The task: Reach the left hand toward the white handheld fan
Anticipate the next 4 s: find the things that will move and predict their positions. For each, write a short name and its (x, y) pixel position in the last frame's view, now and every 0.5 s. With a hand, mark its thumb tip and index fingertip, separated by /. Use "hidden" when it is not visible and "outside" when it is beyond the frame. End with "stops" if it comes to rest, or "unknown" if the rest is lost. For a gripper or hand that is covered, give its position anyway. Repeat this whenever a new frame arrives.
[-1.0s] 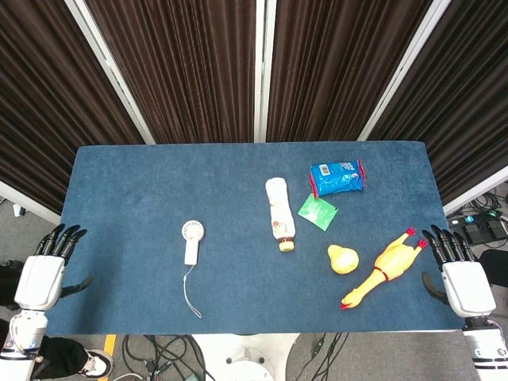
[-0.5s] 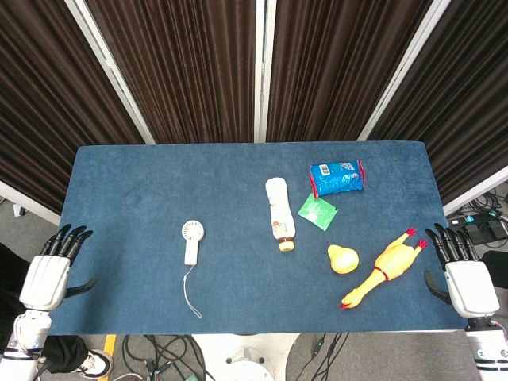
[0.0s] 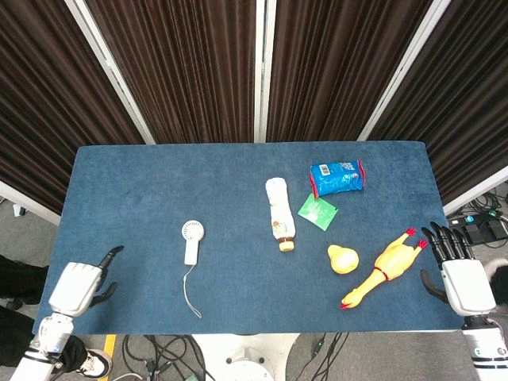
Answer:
left robot hand: (116, 283)/(123, 247) (148, 287)/(161, 257) (164, 282)/(180, 254) (171, 276)/(187, 248) (171, 272)/(187, 245) (175, 269)/(191, 242) (176, 270)/(192, 243) (177, 270)/(194, 244) (167, 256)/(179, 227)

